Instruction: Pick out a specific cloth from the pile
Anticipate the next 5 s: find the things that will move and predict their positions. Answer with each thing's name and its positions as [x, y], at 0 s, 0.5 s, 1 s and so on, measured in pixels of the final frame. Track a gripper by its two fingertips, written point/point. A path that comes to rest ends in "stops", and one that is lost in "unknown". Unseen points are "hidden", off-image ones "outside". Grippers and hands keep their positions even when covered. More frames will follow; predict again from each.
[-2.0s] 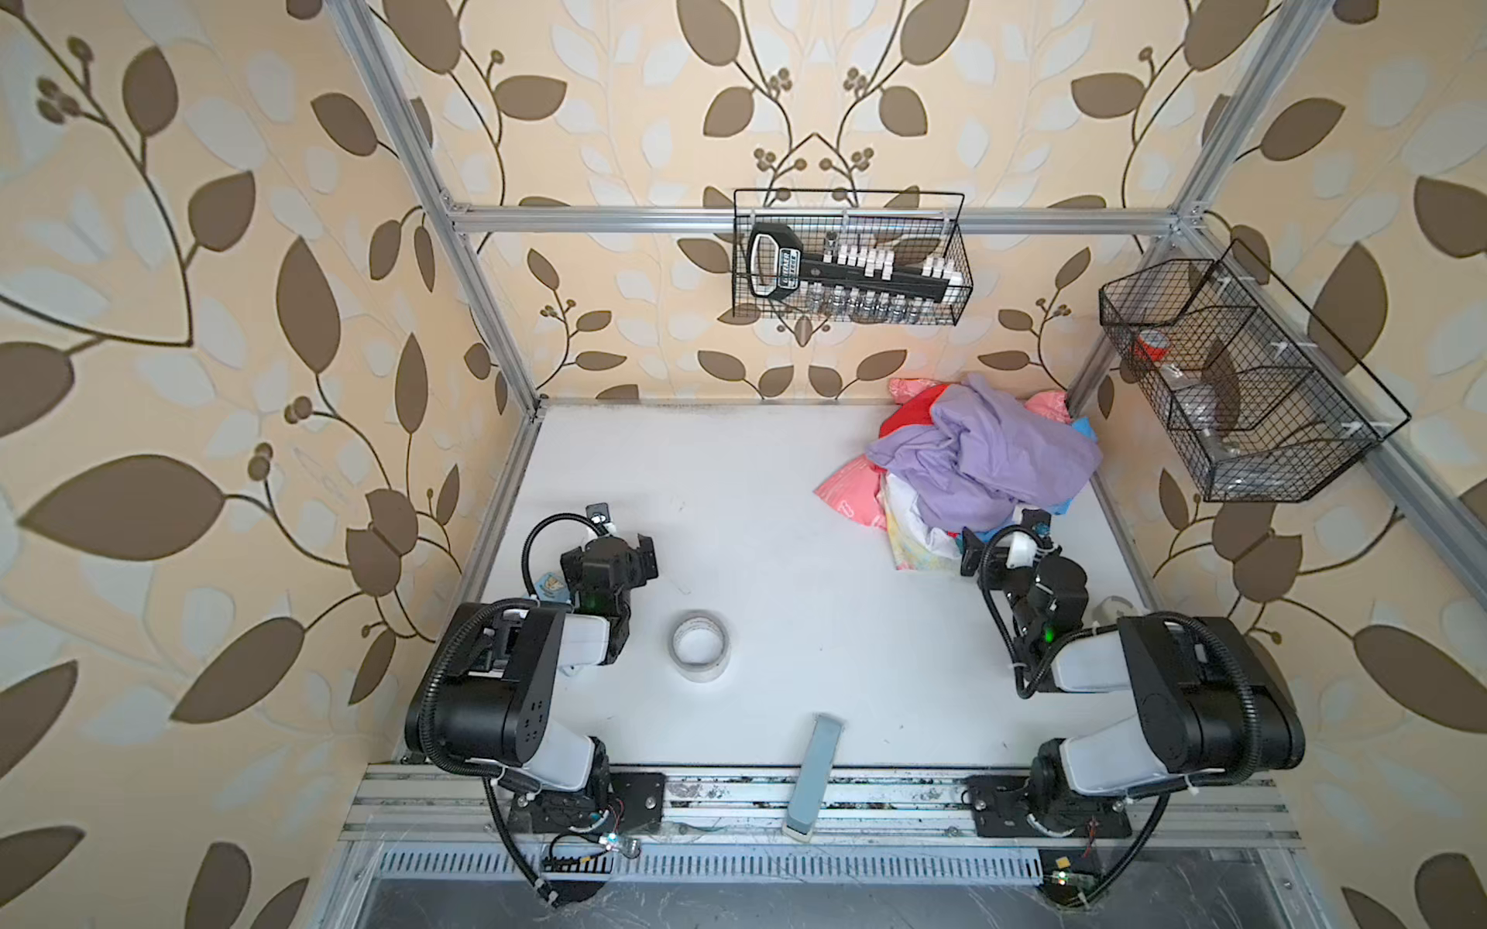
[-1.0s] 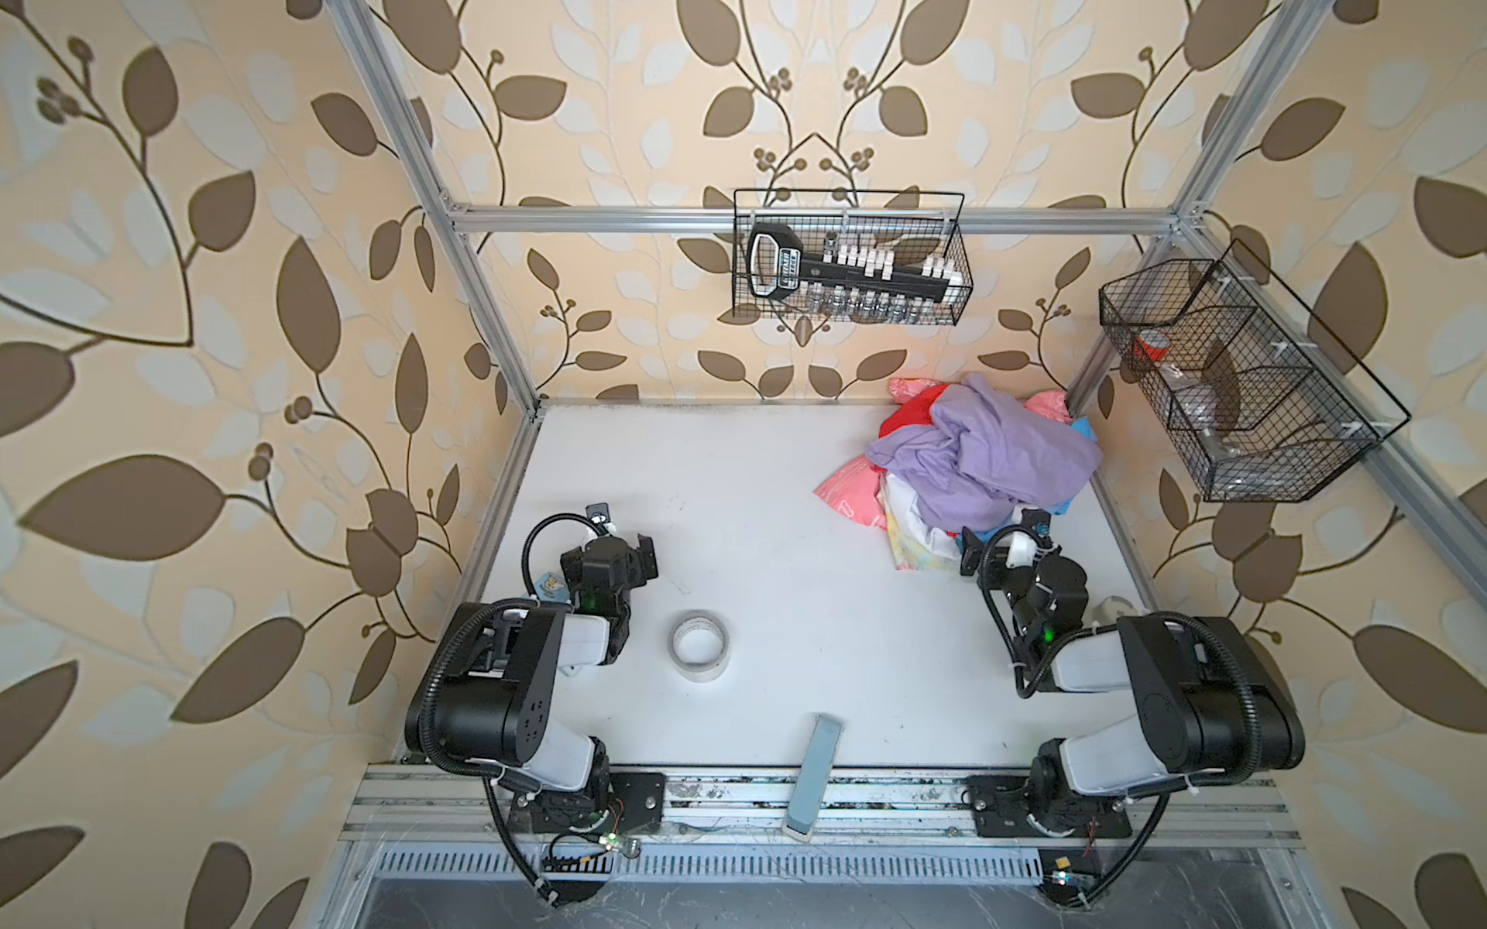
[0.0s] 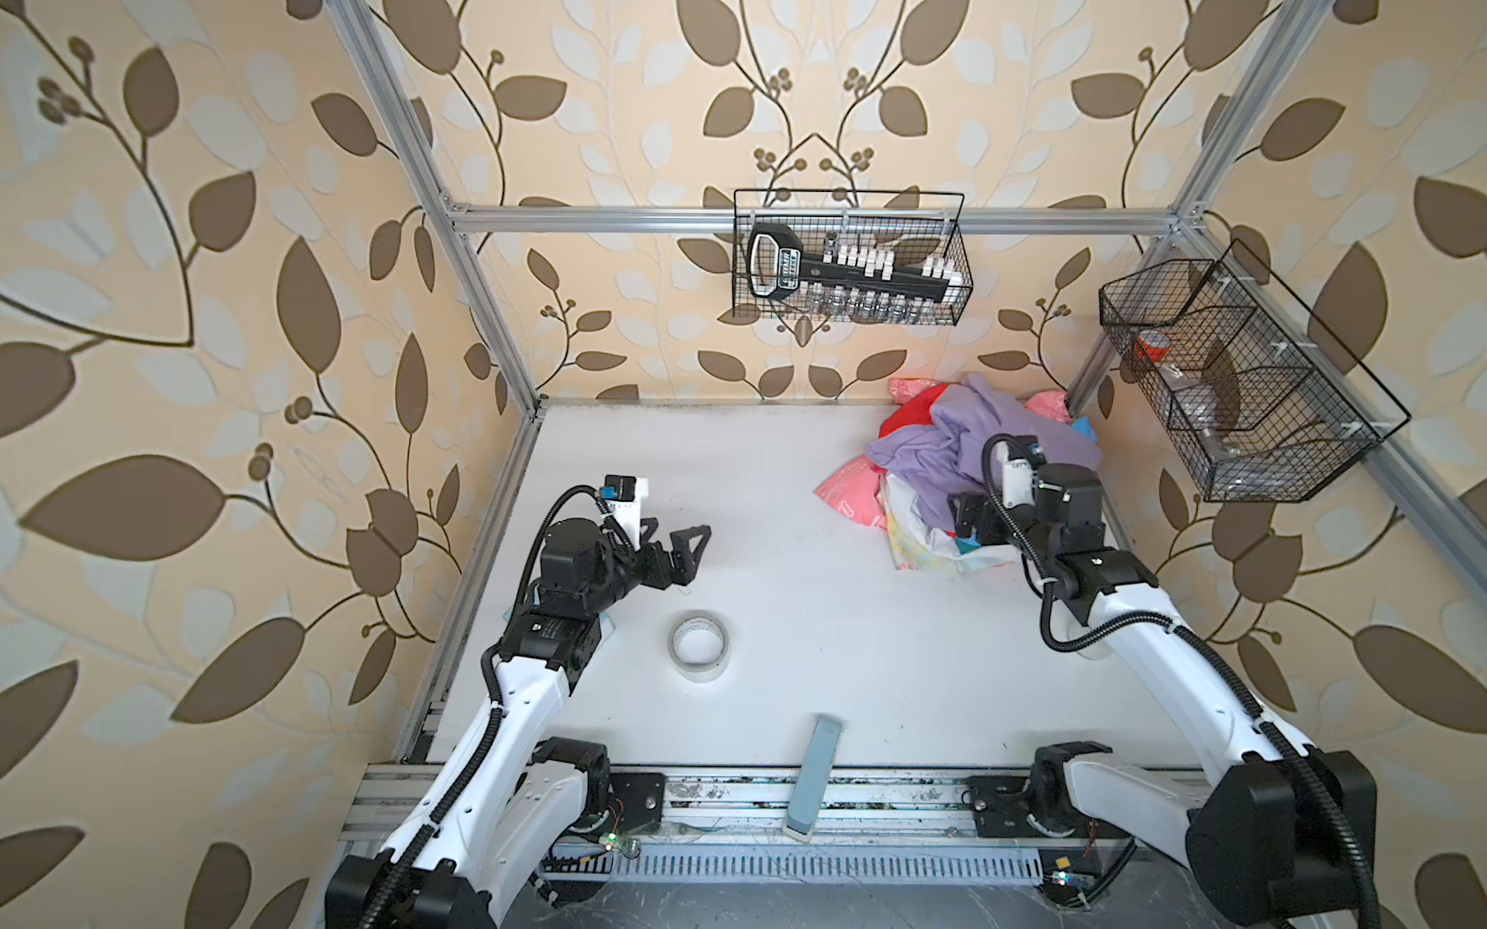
pastel floral cloth: [927, 518] [927, 518] [927, 518] [927, 518] [928, 517] [937, 510] [954, 484] [961, 467] [956, 431] [920, 396] [864, 392]
purple cloth: [985, 455] [985, 455] [985, 455] [985, 455] [985, 454] [989, 449] [1007, 439] [1024, 452] [1029, 479] [1013, 489] [1001, 492]
red cloth: [915, 413] [915, 413] [915, 413] [915, 413] [915, 413] [916, 410] [921, 395] [935, 379] hidden hidden hidden
left gripper: [655, 520]/[709, 530] [698, 547]/[746, 564] [698, 542]/[745, 563] [694, 534]/[741, 557] stops
right gripper: [950, 497]/[1008, 495] [892, 565]/[927, 549] [891, 568]/[926, 550] [889, 564]/[918, 549] [896, 557]/[908, 550] [910, 528]/[920, 523] [942, 438]/[951, 435] [959, 374]/[968, 371] [969, 295]/[979, 293] [971, 228]/[981, 224] [915, 207]/[924, 202]

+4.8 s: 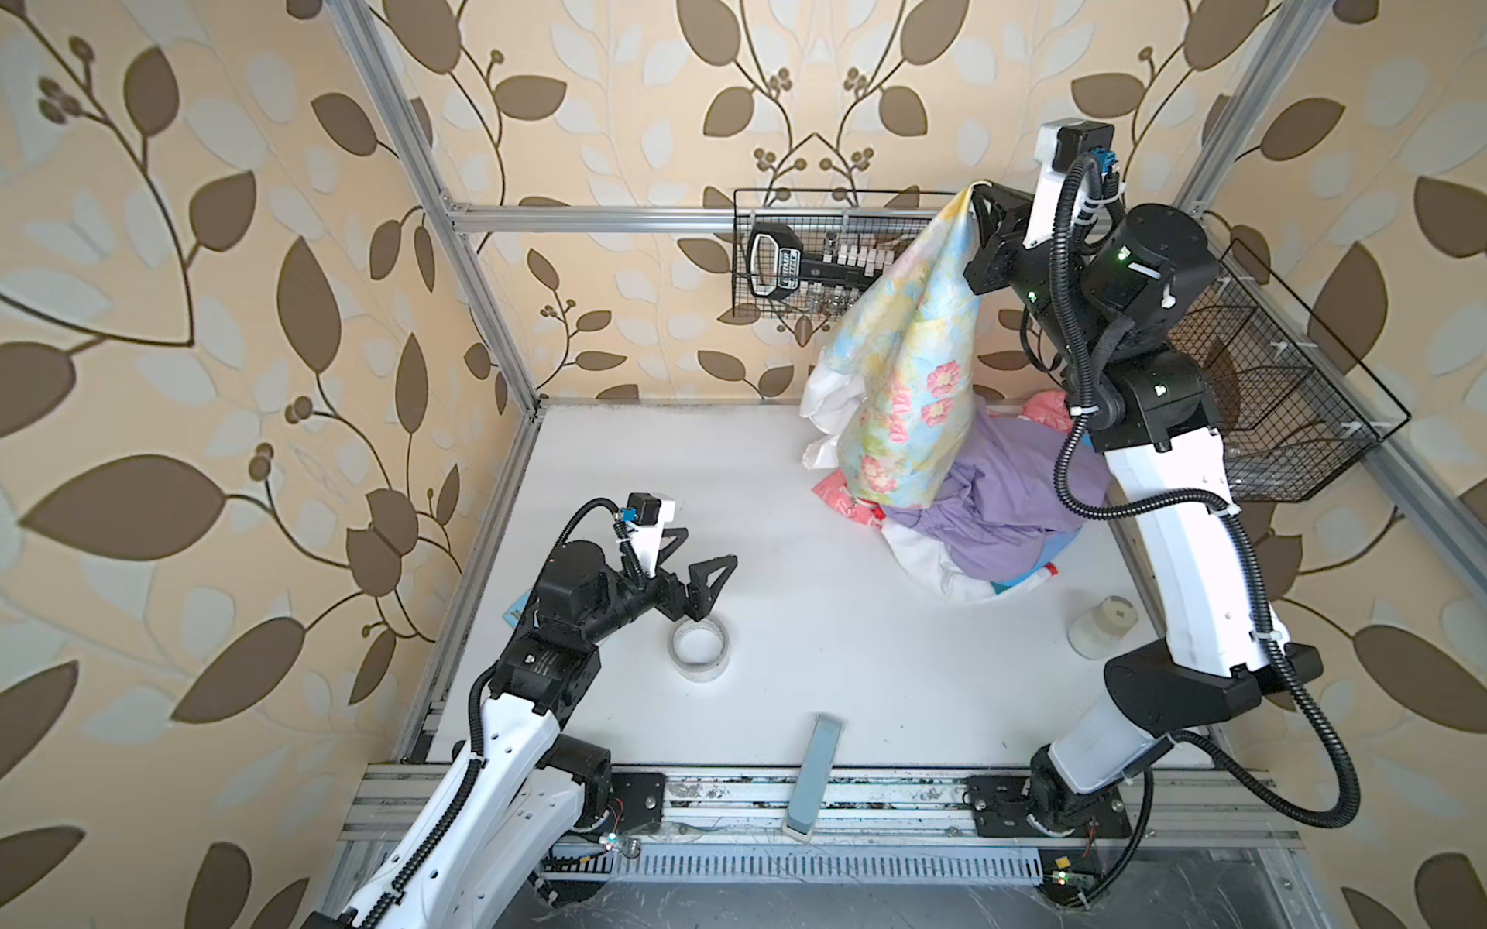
pastel floral cloth: [895, 376] [819, 417] [700, 421] [680, 471] [682, 500] stops
left gripper: [688, 530]/[737, 557] [682, 528]/[733, 556] [677, 529]/[730, 557] [674, 530]/[730, 557] [672, 530]/[728, 557] [670, 531]/[727, 557] [668, 532]/[727, 557] [666, 532]/[724, 555] [665, 532]/[723, 558] [663, 533]/[723, 564] [629, 541]/[697, 552]
right gripper: [971, 190]/[981, 186] [832, 231]/[839, 226] [718, 276]/[725, 271] [666, 377]/[673, 372] [644, 463]/[649, 457] [651, 509]/[656, 502] [660, 526]/[665, 519] [654, 514]/[659, 506] [653, 519]/[666, 504] [710, 502]/[745, 474] [855, 505]/[904, 487]

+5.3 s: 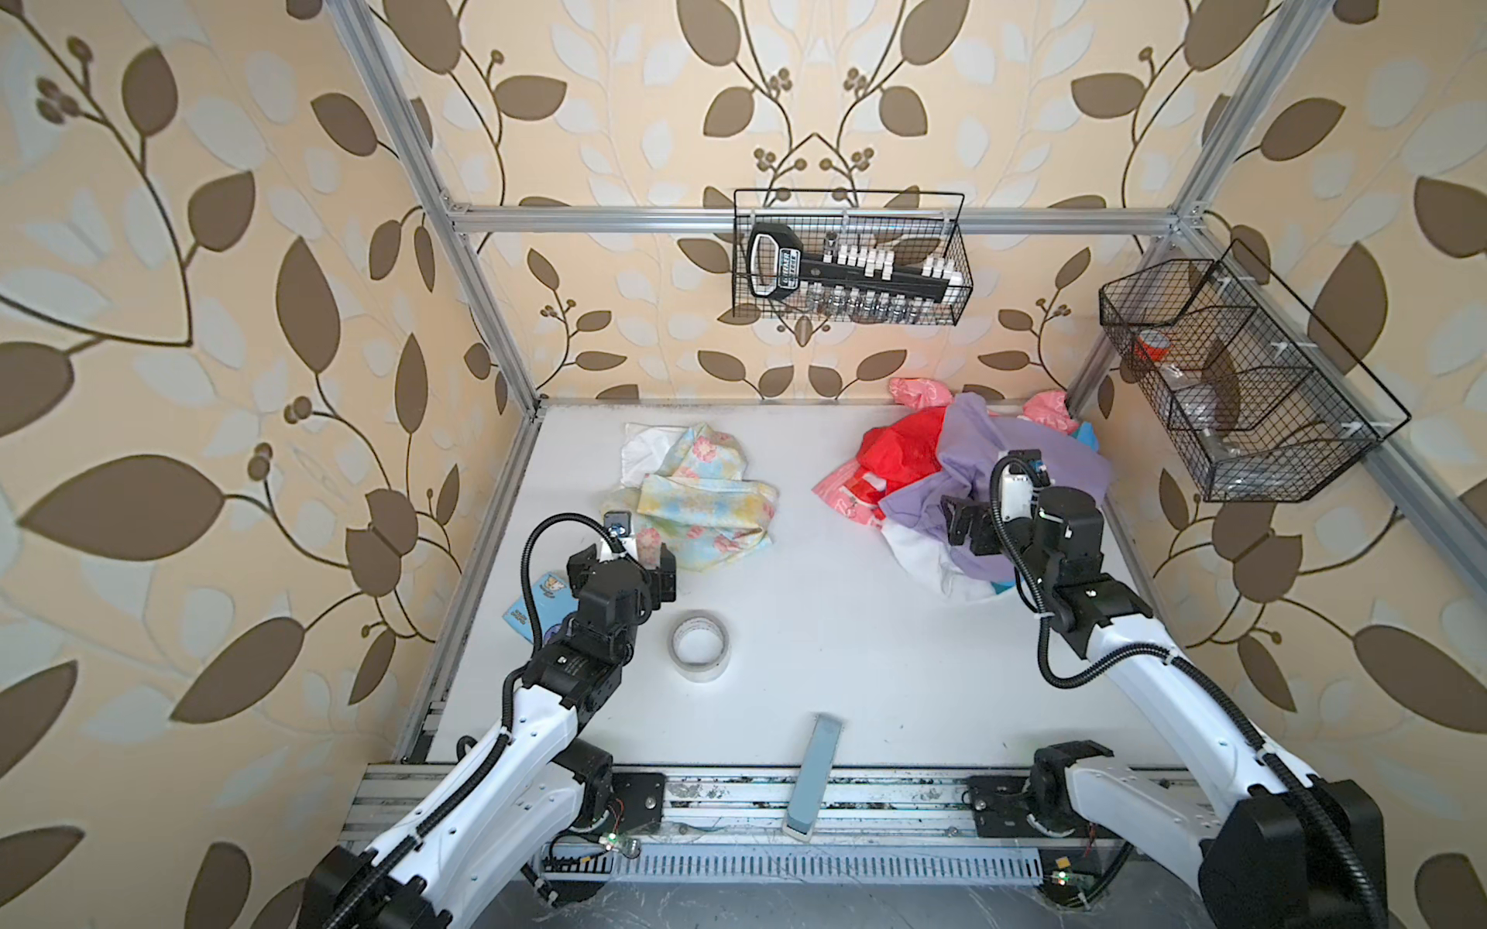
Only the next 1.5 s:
right gripper: [941, 499]/[1004, 497] [990, 523]/[1059, 534] [975, 531]/[1047, 542] [965, 528]/[1039, 539]

